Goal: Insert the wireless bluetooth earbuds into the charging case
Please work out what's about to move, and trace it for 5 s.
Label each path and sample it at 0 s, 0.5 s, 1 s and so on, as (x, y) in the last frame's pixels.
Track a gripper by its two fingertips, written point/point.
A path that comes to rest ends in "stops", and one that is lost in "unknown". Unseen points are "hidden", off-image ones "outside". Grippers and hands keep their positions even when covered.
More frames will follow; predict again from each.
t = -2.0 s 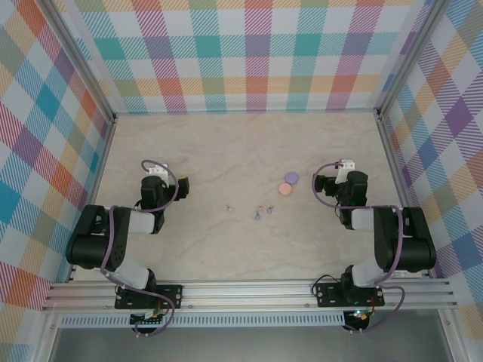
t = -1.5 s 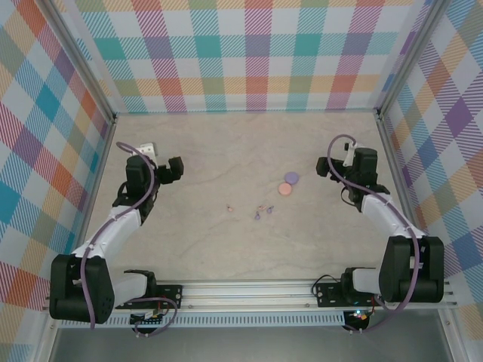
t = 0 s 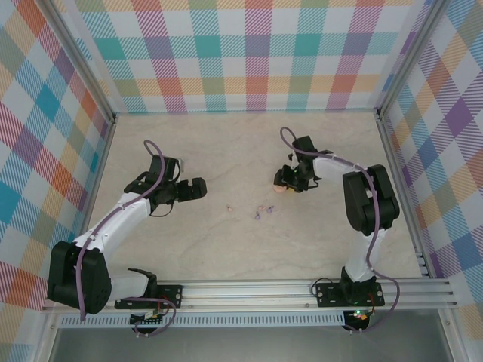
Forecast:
pink charging case: (279, 186) (265, 182) (258, 180) (258, 180) (258, 180) (258, 180) (258, 180) (258, 180) (258, 179) (257, 179) (255, 174)
robot's left gripper: (178, 193)/(202, 189) (181, 193)/(205, 189) (198, 189)/(217, 185) (228, 171)/(239, 167) (244, 175)/(252, 173) (251, 181)/(259, 179) (251, 180)/(259, 177) stops
robot's right gripper: (276, 185)/(286, 188) (260, 178)/(269, 181) (255, 175)/(266, 177) (259, 179)/(267, 181) (261, 178)/(266, 180) (262, 177)/(266, 179) (262, 178)/(267, 180) (261, 177)/(266, 179) (261, 177)/(266, 179) (261, 176)/(265, 178) (265, 180)/(271, 183)

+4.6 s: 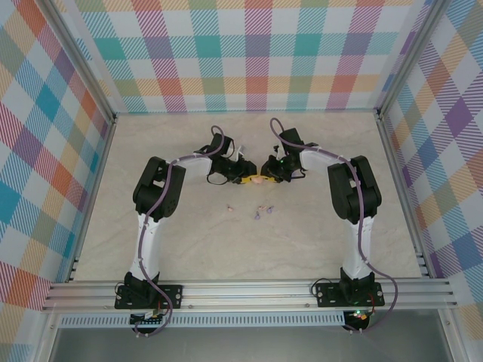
pink charging case: (257, 179) (255, 173) (256, 157) (263, 156) (265, 157) stops
robot's left gripper: (255, 179)/(259, 176) (252, 177)/(256, 175) (253, 156)/(256, 155) (261, 153)/(263, 153) (264, 158)/(266, 158) (265, 160)/(267, 160) (264, 159)/(267, 160) (264, 160)/(268, 161) (265, 160)/(267, 160) (264, 160)/(266, 161) (261, 155)/(263, 158)
robot's right gripper: (261, 176)/(265, 178) (267, 178)/(274, 182) (275, 157)/(282, 160) (271, 158)/(275, 158) (269, 161)/(271, 160) (269, 161)/(270, 160) (268, 159)/(269, 159) (268, 157)/(269, 156) (268, 156)/(269, 155) (269, 157)/(272, 157) (272, 161)/(279, 159)

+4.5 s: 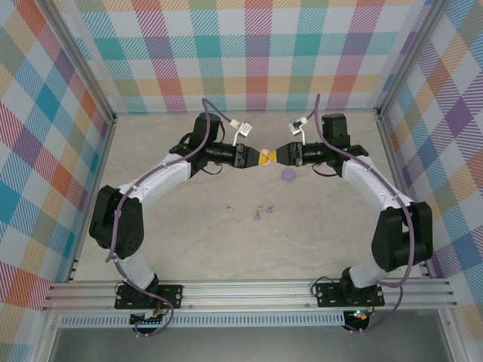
pink charging case: (265, 157) (264, 159) (264, 162) (264, 163) (265, 166) (265, 165) (261, 169) (255, 174) (250, 176) stops
robot's left gripper: (264, 160)/(266, 161) (261, 155)/(263, 158) (265, 164)/(266, 168) (265, 165)/(266, 169) (265, 172)/(266, 176) (265, 171)/(266, 175) (261, 175)/(263, 179) (253, 176)/(254, 181) (248, 181)/(250, 185) stops
robot's right gripper: (269, 157)/(272, 157) (272, 161)/(279, 159) (270, 165)/(277, 161) (269, 167)/(277, 162) (270, 163)/(280, 160) (271, 163)/(282, 159) (278, 169)/(292, 166) (275, 189)/(289, 190) (260, 203)/(267, 203) (258, 209)/(261, 208) (257, 209)/(261, 209)

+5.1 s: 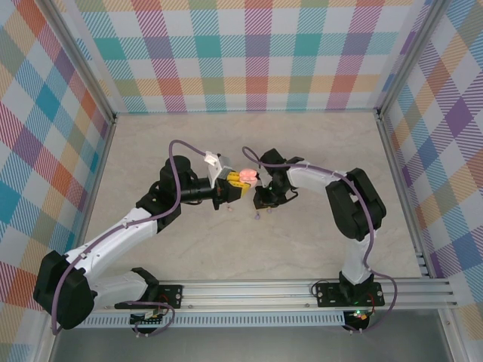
pink earbud: hidden (260, 201) (260, 201) (260, 201) (260, 201) (261, 201) (266, 197) (268, 196) stops
robot's right gripper: (257, 208)/(260, 208) (256, 201)/(260, 201) (251, 193)/(259, 191) (252, 199)/(261, 196) (251, 201)/(259, 199) (256, 200)/(261, 198) (264, 193)/(271, 193) stops

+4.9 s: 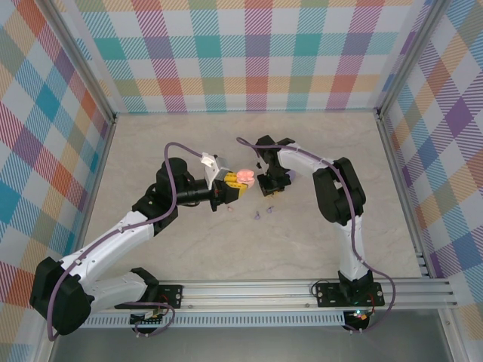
pink charging case: (245, 178) (245, 176) (244, 174) (246, 172) (250, 173) (254, 176) (258, 178) (258, 177) (258, 174) stops
pink earbud: (269, 196) (272, 188) (275, 180) (277, 169) (275, 164) (267, 168) (262, 173) stops
robot's left gripper: (244, 182)/(246, 186) (244, 181)/(246, 185) (243, 178)/(246, 181) (246, 176)/(249, 179) (251, 177)/(253, 180) (254, 181)/(256, 185) (257, 181)/(259, 186) (258, 180)/(260, 185) (259, 178)/(260, 182) stops
robot's right gripper: (267, 195)/(272, 194) (272, 192)/(275, 193) (276, 179)/(278, 180) (277, 163)/(280, 164) (275, 157)/(276, 158) (266, 162)/(268, 161) (261, 167)/(263, 166) stops

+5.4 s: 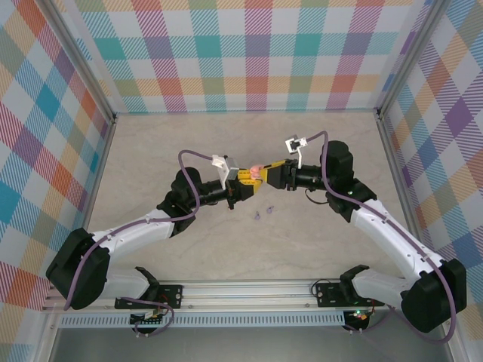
pink charging case: (257, 173) (258, 172) (253, 174) (247, 177) (242, 180) (236, 182) stops
pink earbud: (260, 176) (260, 175) (255, 177) (250, 180) (245, 183) (240, 185) stops
pink earbud: (230, 208) (230, 208) (230, 208) (230, 208) (230, 208) (230, 208) (230, 208) (231, 208) (238, 206) (255, 200) (262, 198)
robot's left gripper: (258, 178)/(260, 182) (259, 177)/(261, 181) (255, 178)/(257, 182) (248, 181)/(250, 186) (241, 183)/(243, 188) (234, 185)/(237, 190) stops
robot's right gripper: (261, 172)/(265, 169) (263, 174)/(271, 170) (270, 174)/(280, 171) (262, 181)/(274, 181) (241, 188)/(252, 189) (230, 202)/(240, 201) (228, 207)/(238, 206) (224, 209)/(232, 207) (232, 206)/(235, 205) (257, 196)/(260, 195) (258, 196)/(266, 193)

